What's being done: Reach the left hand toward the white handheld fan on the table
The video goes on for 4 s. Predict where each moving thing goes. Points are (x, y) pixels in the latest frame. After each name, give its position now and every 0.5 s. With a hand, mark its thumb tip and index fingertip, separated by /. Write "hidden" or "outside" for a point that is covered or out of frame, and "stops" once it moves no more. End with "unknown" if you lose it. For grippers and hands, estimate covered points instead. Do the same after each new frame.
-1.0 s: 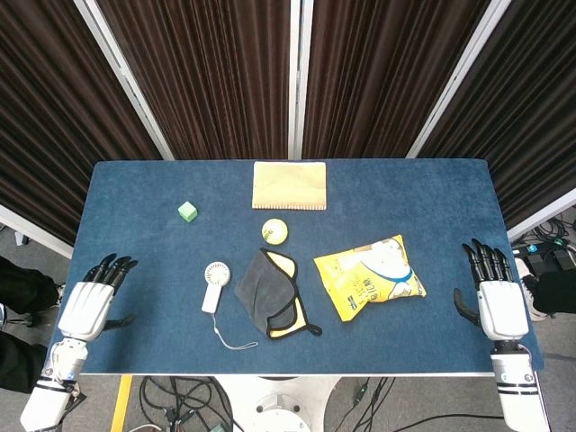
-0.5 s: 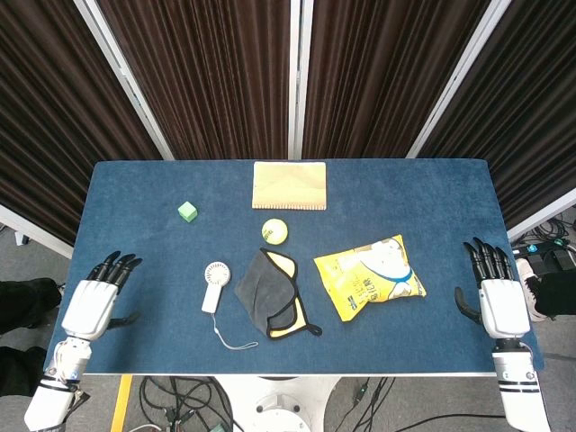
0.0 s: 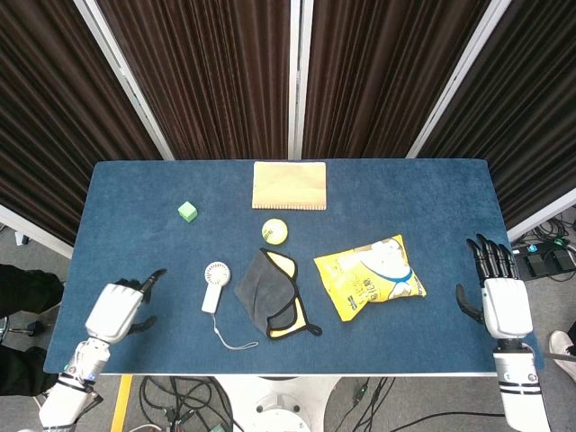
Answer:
left robot hand: (155, 317)/(166, 270) (186, 328)/(202, 294) (191, 319)/(205, 288) (193, 317)/(208, 285) (193, 317)/(210, 285) stops

